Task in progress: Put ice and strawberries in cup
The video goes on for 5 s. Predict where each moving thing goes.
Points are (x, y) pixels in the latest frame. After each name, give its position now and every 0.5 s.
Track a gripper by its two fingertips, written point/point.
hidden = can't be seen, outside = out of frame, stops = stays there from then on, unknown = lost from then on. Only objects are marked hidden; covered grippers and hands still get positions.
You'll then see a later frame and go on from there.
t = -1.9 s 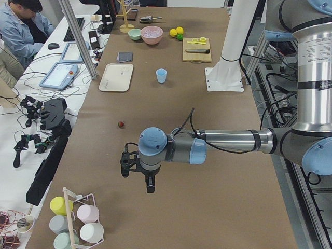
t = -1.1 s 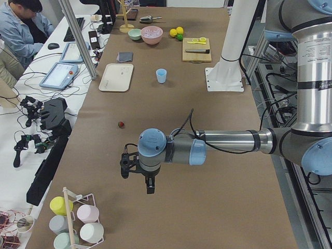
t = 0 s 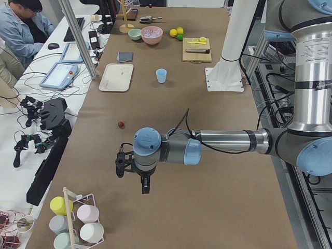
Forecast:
left gripper: (146, 193)/(146, 190) (142, 192)/(143, 189) (138, 190)/(138, 187) (132, 187)/(132, 184) (128, 185)/(129, 182) (128, 186)/(128, 183) stops
right gripper: (150, 8)/(150, 6) (150, 17)/(150, 15) (150, 24)/(150, 22) (150, 28)/(150, 26) (150, 31)/(150, 29) (149, 33)/(149, 31) (148, 34)/(148, 32) stops

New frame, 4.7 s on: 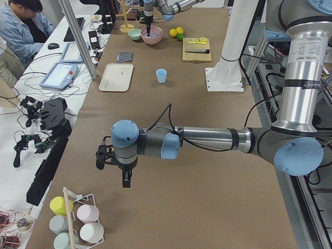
clear ice cube: (148, 35) (148, 35) (148, 35) (148, 33) (148, 31) (149, 34) (151, 38) (154, 46) (156, 55) (158, 62) (158, 66)
right gripper: (148, 36)/(148, 34) (148, 36)/(148, 35) (148, 36)/(148, 35) (148, 34)/(148, 32) (148, 32)/(148, 30) (149, 35)/(149, 33) (151, 39)/(151, 37) (154, 47)/(154, 46) (156, 56)/(156, 54) (158, 63)/(158, 62) (158, 67)/(158, 65)

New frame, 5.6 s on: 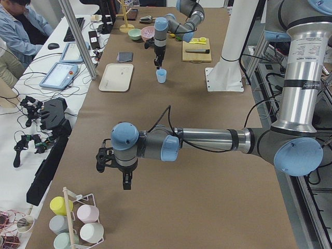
right gripper: (158, 70)/(158, 67) (156, 69)/(157, 66) (154, 69)/(155, 66) (152, 56)/(153, 54) (150, 41)/(150, 39) outside outside outside outside outside outside

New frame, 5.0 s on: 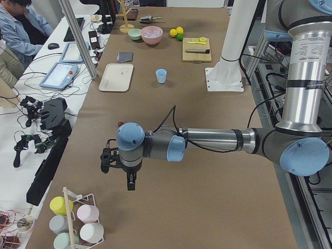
right gripper: outside outside (154, 20)/(154, 18) (154, 27)/(154, 25) (154, 33)/(154, 31) (155, 35)/(155, 33) (155, 34)/(155, 32) (155, 33)/(155, 31) (156, 32)/(156, 30) stops

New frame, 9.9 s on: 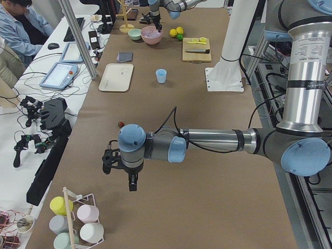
clear ice cube: (159, 32) (158, 31) (158, 29) (157, 28) (158, 37) (160, 46) (161, 54) (163, 63) (161, 65) (159, 68) (157, 71)
right gripper: (159, 33)/(159, 31) (158, 31)/(158, 30) (158, 30)/(158, 28) (157, 28)/(157, 26) (158, 37)/(158, 36) (160, 46)/(160, 44) (161, 55)/(161, 53) (163, 64)/(163, 62) (161, 67)/(161, 64) (159, 69)/(159, 67) (157, 72)/(157, 70)

